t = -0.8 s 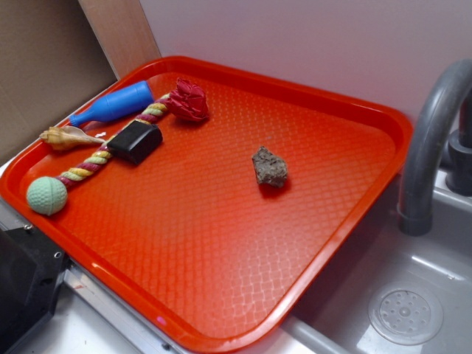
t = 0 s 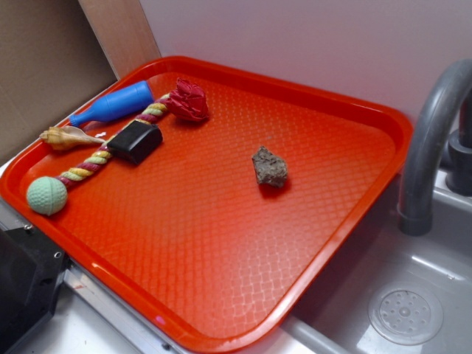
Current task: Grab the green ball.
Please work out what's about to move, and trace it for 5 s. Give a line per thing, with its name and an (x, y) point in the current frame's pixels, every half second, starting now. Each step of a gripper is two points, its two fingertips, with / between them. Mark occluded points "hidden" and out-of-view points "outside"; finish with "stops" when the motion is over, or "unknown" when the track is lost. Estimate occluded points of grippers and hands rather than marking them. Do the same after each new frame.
green ball: (47, 195) (47, 195) (47, 195) (39, 201) (33, 203) (26, 206) (26, 207) (84, 180) (175, 139) (236, 110) (287, 102)
robot's right gripper: outside (25, 61)/(84, 81) (36, 166)/(93, 168) (31, 192)/(88, 192) (19, 189)/(77, 189) (17, 205)/(72, 209) (13, 207)/(51, 212) (51, 107)/(69, 110) (83, 75)/(99, 79) (135, 96)/(160, 114) (186, 89)/(215, 110)

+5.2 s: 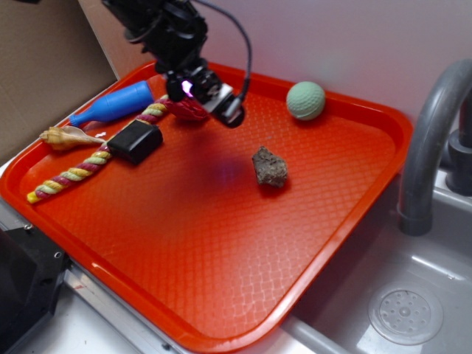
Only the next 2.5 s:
green ball: (306, 100) (313, 103) (310, 103) (308, 103) (302, 102) (136, 32)
robot's right gripper: (201, 86)/(232, 102) (247, 84)/(284, 93) (290, 94)/(328, 105) (307, 97)/(334, 108) (298, 91)/(319, 101) (137, 20)/(157, 28)

